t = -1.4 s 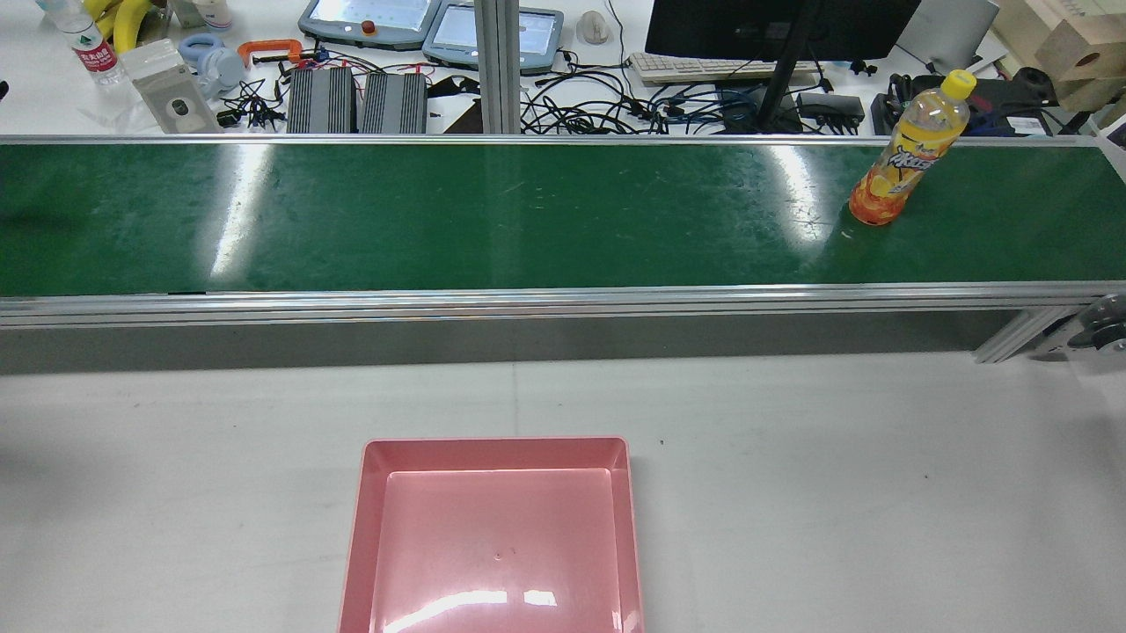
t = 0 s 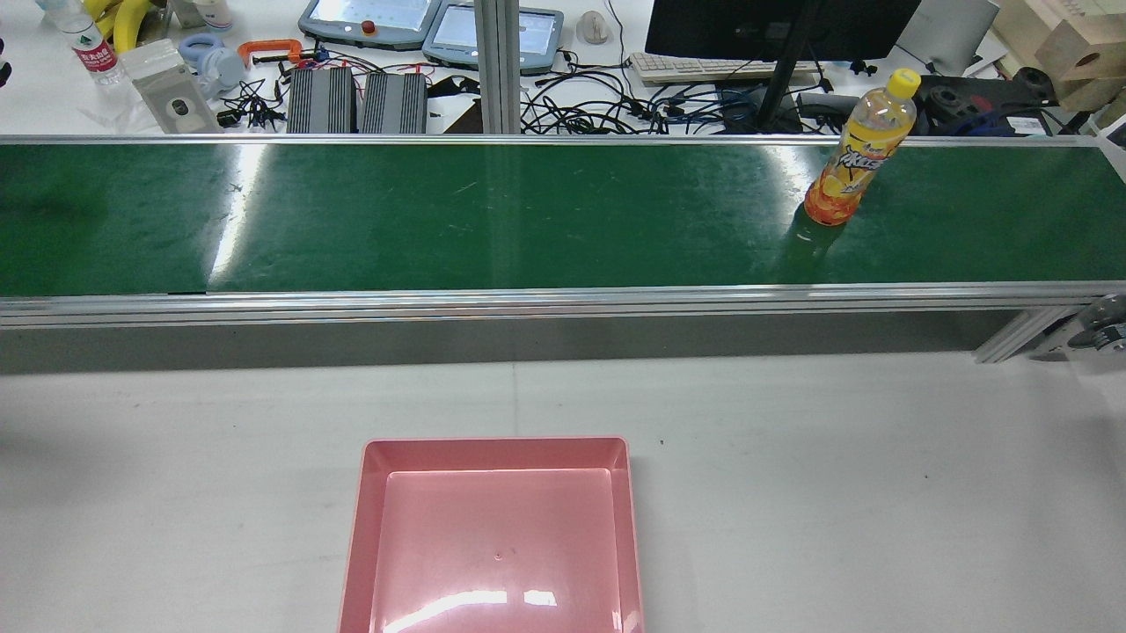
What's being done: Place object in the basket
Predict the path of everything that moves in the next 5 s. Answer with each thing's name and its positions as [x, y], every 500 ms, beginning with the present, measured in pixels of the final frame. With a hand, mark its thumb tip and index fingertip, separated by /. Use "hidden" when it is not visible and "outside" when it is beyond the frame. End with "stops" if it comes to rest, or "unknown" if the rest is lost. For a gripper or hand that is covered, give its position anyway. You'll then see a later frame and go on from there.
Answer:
yellow-capped iced tea bottle: [862, 151] [846, 151] [829, 151] [811, 149] [794, 149] [778, 149] [762, 149] [745, 149] [728, 149] [712, 149] [694, 149]

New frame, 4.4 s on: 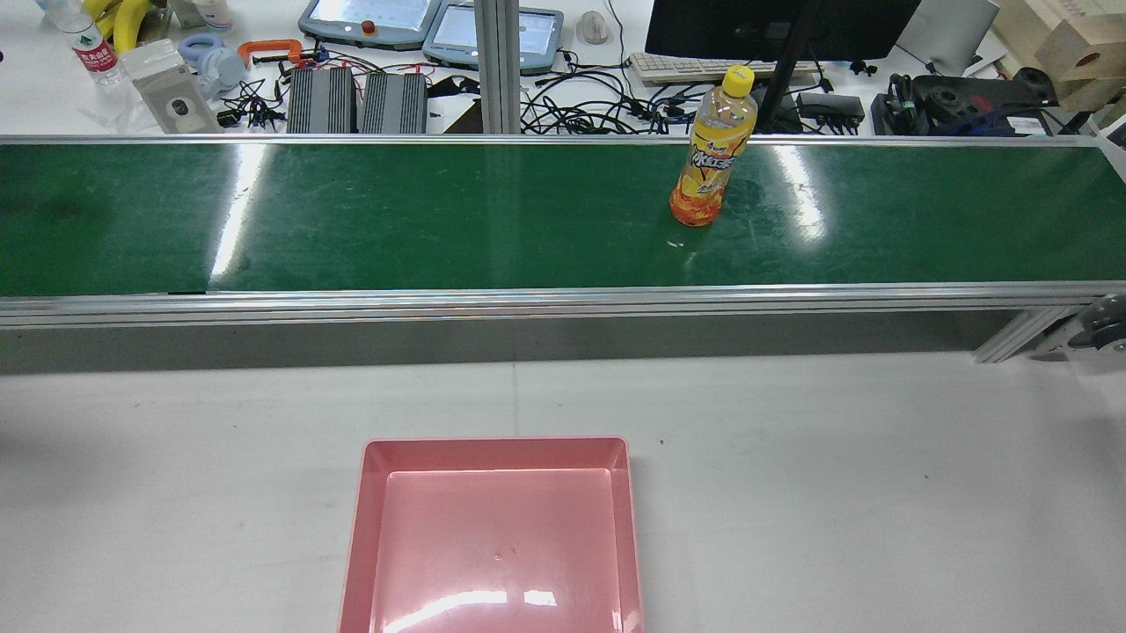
yellow-capped iced tea bottle: [714, 149] [697, 149] [680, 148] [663, 148] [646, 148] [628, 148] [611, 148] [593, 148] [574, 148] [557, 148] [539, 147]

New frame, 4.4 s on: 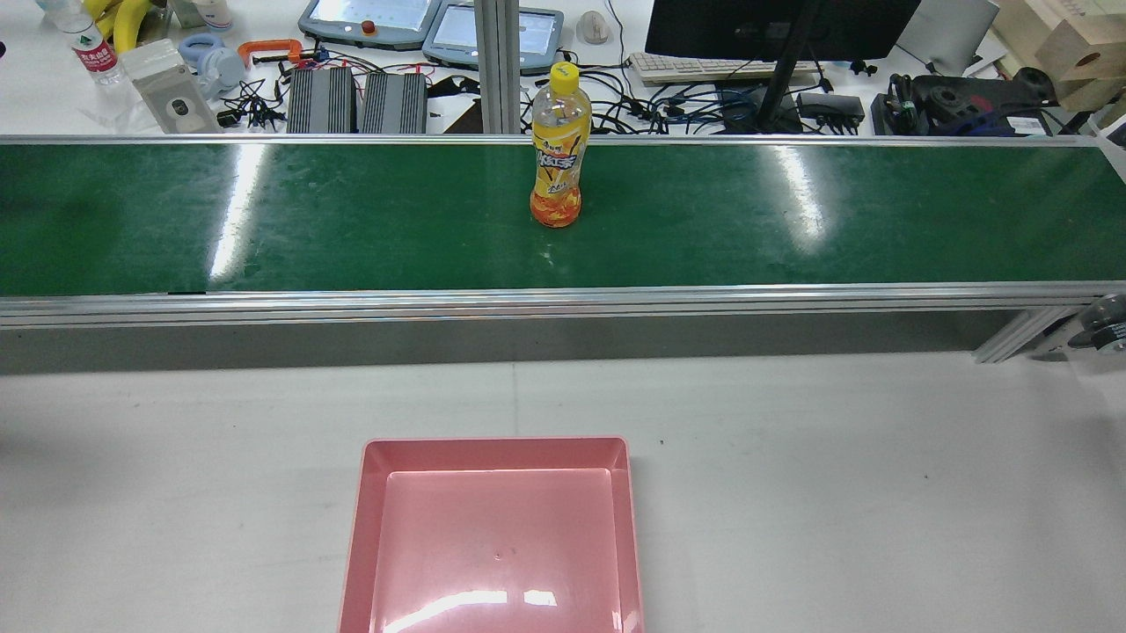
yellow-capped iced tea bottle: [560, 148] [542, 147] [524, 147] [506, 146] [487, 146] [468, 146] [450, 146] [429, 146] [410, 146] [391, 146] [372, 146]
five-fingered robot hand: outside outside outside [46, 90]/[63, 0] [108, 106]/[119, 0] [175, 138]/[174, 13] [226, 138]/[212, 9] [266, 135]/[240, 5] [302, 139]/[272, 10] [335, 142]/[304, 15] [369, 146]/[337, 20]

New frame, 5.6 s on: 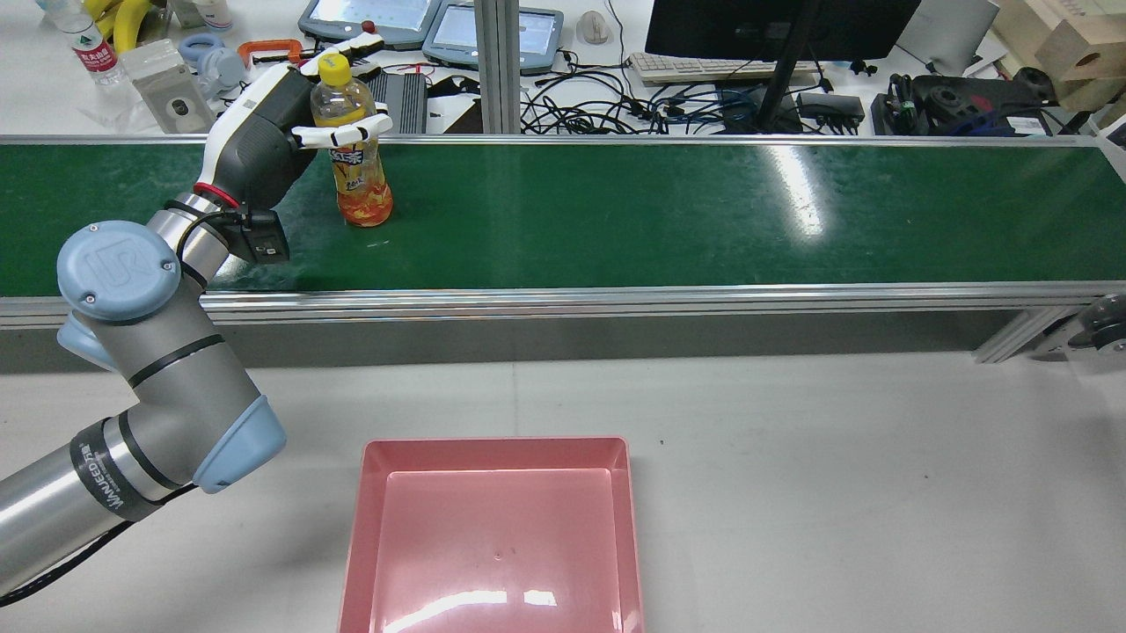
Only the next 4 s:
yellow-capped iced tea bottle: [352, 144] [352, 158] [383, 172] [444, 246] [506, 322] [578, 455] [612, 502] [559, 500] [471, 499]
pink plastic basket: [493, 552] [493, 552] [493, 552] [493, 552] [493, 552] [493, 552] [493, 552] [503, 551] [519, 549]
five-fingered robot hand: [391, 121]/[382, 39] [399, 140]/[389, 87] [434, 151]/[432, 100] [502, 239]/[509, 181] [570, 328]/[587, 263] [651, 478]/[677, 404] [683, 532]/[722, 423] [665, 546]/[710, 385] [635, 568]/[684, 351]

